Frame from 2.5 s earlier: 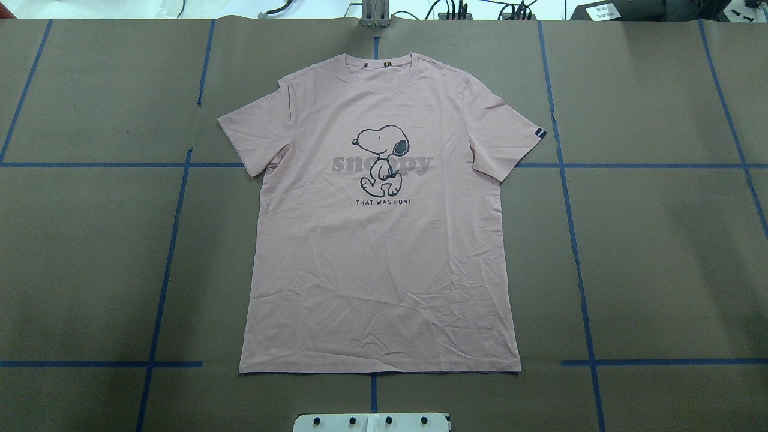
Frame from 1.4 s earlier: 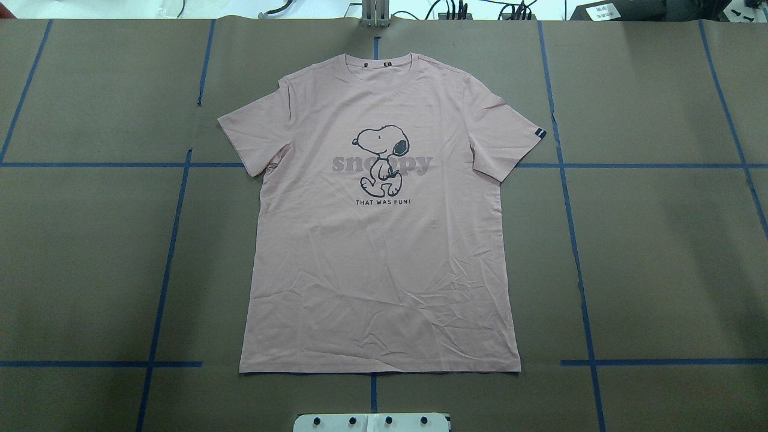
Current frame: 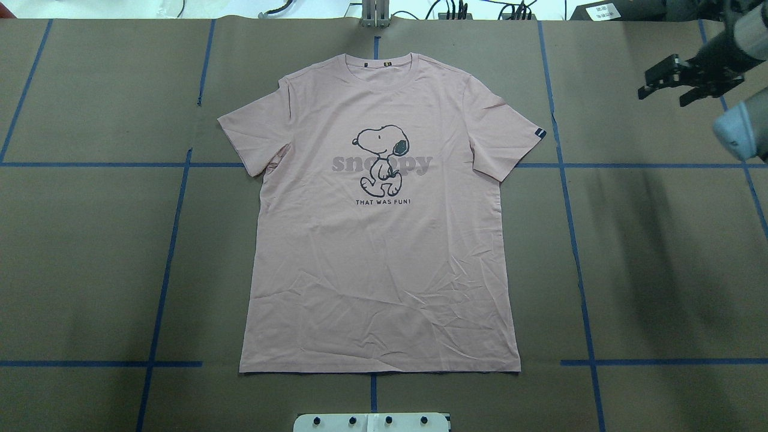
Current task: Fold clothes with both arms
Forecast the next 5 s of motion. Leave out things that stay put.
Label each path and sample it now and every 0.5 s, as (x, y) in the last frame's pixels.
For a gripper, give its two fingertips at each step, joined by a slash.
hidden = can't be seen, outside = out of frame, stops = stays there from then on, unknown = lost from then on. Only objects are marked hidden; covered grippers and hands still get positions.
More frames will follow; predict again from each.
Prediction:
robot's left gripper: outside outside outside outside outside outside outside outside outside (32, 116)/(72, 120) (154, 109)/(192, 112)
robot's right gripper: (633, 97)/(672, 104) (530, 104)/(566, 113) (518, 116)/(547, 124) (528, 126)/(553, 132) (540, 132)/(543, 133) (527, 125)/(528, 126) (481, 119)/(481, 119) (463, 116)/(464, 116) (442, 103)/(466, 112) (460, 90)/(498, 106) (503, 97)/(542, 113)

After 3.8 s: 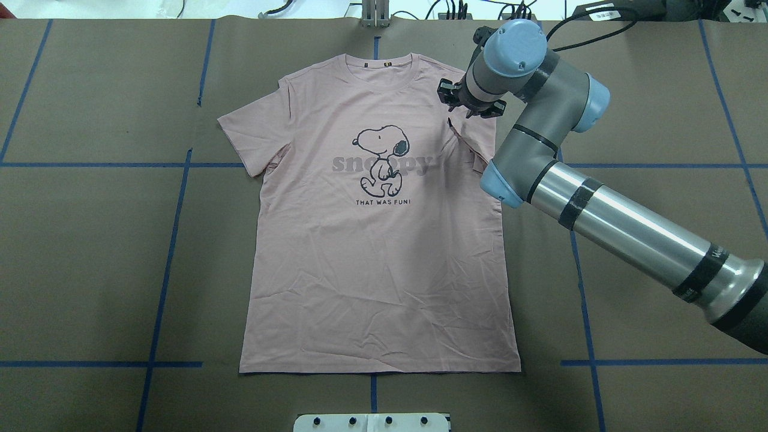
robot's left gripper: outside outside/(21, 122) (115, 107)/(155, 109) (186, 113)/(220, 114) (202, 117)/(227, 118) (211, 120)/(234, 122) (222, 123)/(229, 123) (242, 117)/(243, 117) (290, 134)/(291, 134) (312, 132)/(313, 132) (318, 122)/(320, 121)
robot's right gripper: (452, 109)/(466, 114) (442, 94)/(481, 110) (491, 92)/(530, 108) (514, 103)/(552, 120) (517, 106)/(556, 122) stops

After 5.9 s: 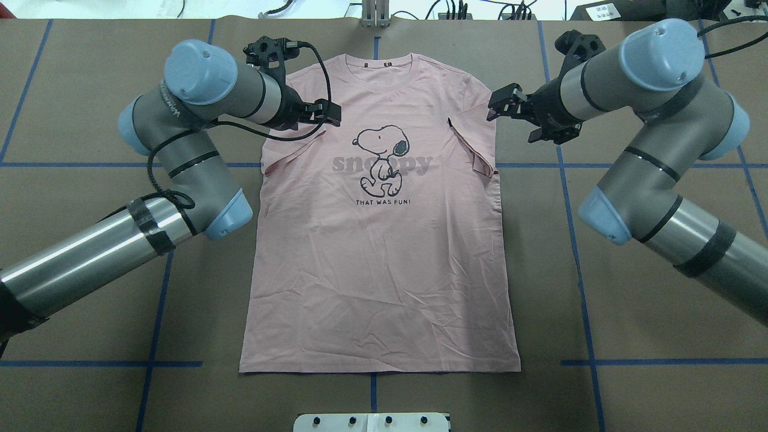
robot's left gripper: (296, 136)/(334, 132) (293, 167)/(331, 159) (282, 177)/(320, 165) (276, 179)/(313, 165) (274, 177)/(312, 163) (273, 175)/(311, 161) (259, 188)/(296, 171) (237, 290)/(277, 272) (230, 354)/(267, 337) (227, 371)/(261, 355) (232, 370)/(257, 358)
robot's right gripper: (471, 136)/(509, 158) (456, 252)/(493, 278) (465, 330)/(498, 353) (492, 351)/(523, 374) (498, 354)/(525, 374) (507, 360)/(515, 367) (507, 362)/(508, 363) stops

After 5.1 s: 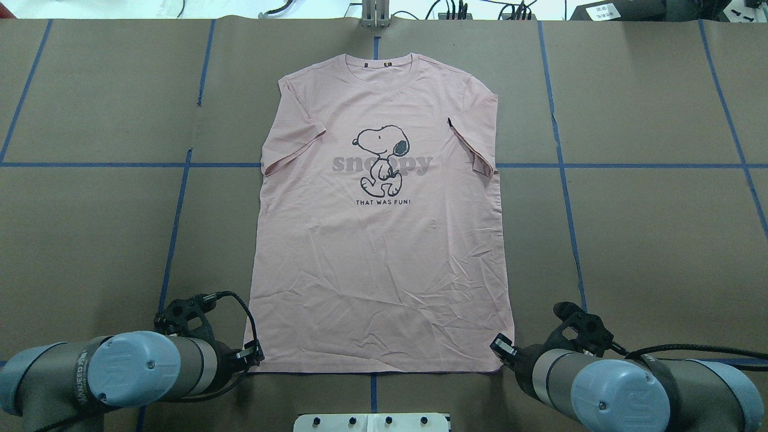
pink Snoopy T-shirt: (380, 220) (380, 220) (380, 220) (378, 240) (375, 211) (371, 183) (367, 161) (367, 155) stops
robot's left gripper: (232, 370)/(257, 358) (238, 368)/(256, 360) (252, 371)/(253, 371) (253, 411)/(254, 411) (260, 299)/(261, 299) (256, 178)/(256, 178) (240, 118)/(241, 117) (244, 104)/(245, 103) (244, 104)/(245, 104) (246, 105)/(250, 103) (251, 99)/(259, 96)
robot's right gripper: (505, 358)/(506, 358) (504, 358)/(505, 358) (505, 358)/(506, 358) (518, 364)/(518, 365) (504, 292)/(505, 292) (480, 178)/(481, 179) (479, 109)/(479, 109) (477, 96)/(478, 96) (478, 97)/(478, 97) (475, 97)/(478, 99) (460, 89)/(478, 98)

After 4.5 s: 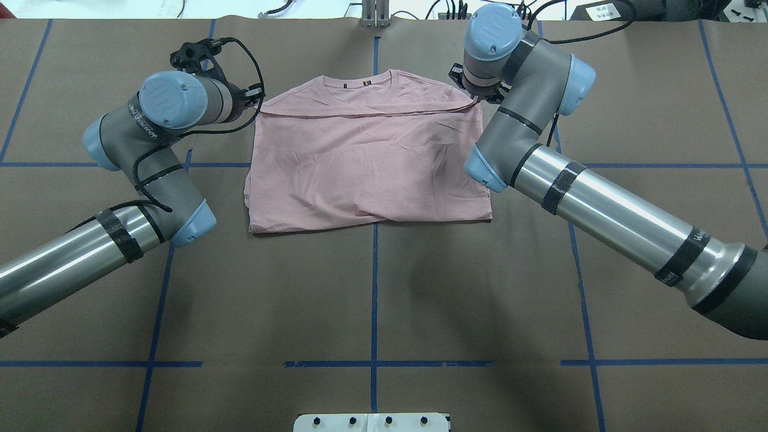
pink Snoopy T-shirt: (368, 154) (368, 154) (368, 154) (368, 154) (368, 154) (368, 155) (368, 157) (395, 193) (434, 272) (439, 294) (438, 294)
robot's left gripper: (246, 105)/(251, 102) (250, 99)/(258, 96) (238, 102)/(246, 98) (238, 102)/(247, 98) (238, 102)/(247, 98) (239, 102)/(248, 98) (240, 102)/(249, 98) (246, 99)/(255, 95) (257, 118)/(270, 110) (262, 178)/(278, 167) (261, 237)/(282, 223)
robot's right gripper: (475, 97)/(478, 99) (460, 89)/(478, 99) (470, 153)/(494, 169) (472, 184)/(498, 203) (473, 196)/(497, 213) (482, 212)/(488, 216) (487, 224)/(488, 224) (504, 300)/(505, 300) (502, 423)/(503, 423) (488, 396)/(518, 415) (493, 304)/(535, 340)

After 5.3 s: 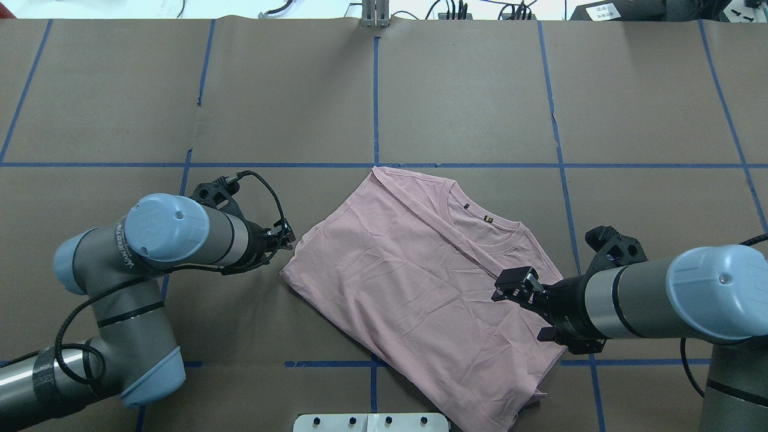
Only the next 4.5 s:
pink Snoopy T-shirt: (438, 294) (438, 294) (438, 294) (438, 294) (433, 290) (417, 275) (390, 246) (376, 225) (367, 208) (365, 205)
robot's left gripper: (268, 257)/(289, 244) (271, 266)/(293, 253) (282, 271)/(305, 259) (280, 275)/(301, 263) (289, 266)/(289, 266) (275, 207)/(276, 207) (291, 118)/(291, 118) (291, 84)/(291, 84) (278, 97)/(292, 89) (273, 110)/(287, 102)
robot's right gripper: (495, 297)/(537, 333) (497, 295)/(538, 330) (498, 293)/(539, 329) (498, 293)/(539, 328) (497, 293)/(537, 328) (497, 288)/(537, 324) (495, 271)/(534, 308) (485, 256)/(523, 294) (439, 266)/(476, 299) (413, 294)/(444, 321)

